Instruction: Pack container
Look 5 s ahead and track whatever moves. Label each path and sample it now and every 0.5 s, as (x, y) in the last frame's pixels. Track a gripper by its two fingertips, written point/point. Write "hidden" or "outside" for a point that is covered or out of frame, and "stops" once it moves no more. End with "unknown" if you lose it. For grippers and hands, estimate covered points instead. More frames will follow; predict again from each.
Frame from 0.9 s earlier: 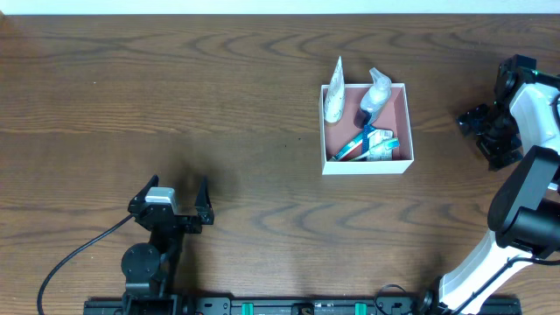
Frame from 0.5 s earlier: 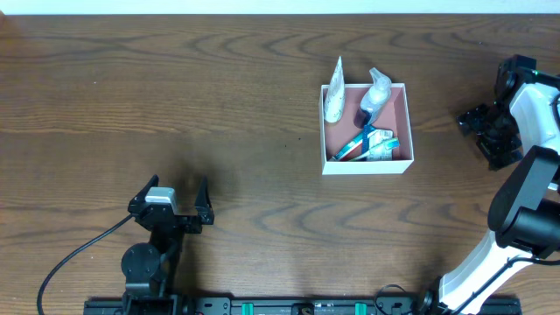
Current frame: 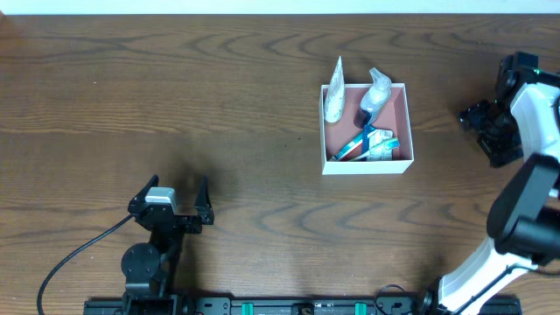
robot's right gripper: (468, 129)/(492, 163) (432, 105)/(468, 141) (438, 133)/(476, 154) (408, 160)/(453, 161) (423, 166)/(469, 171) (418, 170)/(463, 174) (409, 176)/(455, 177) stops

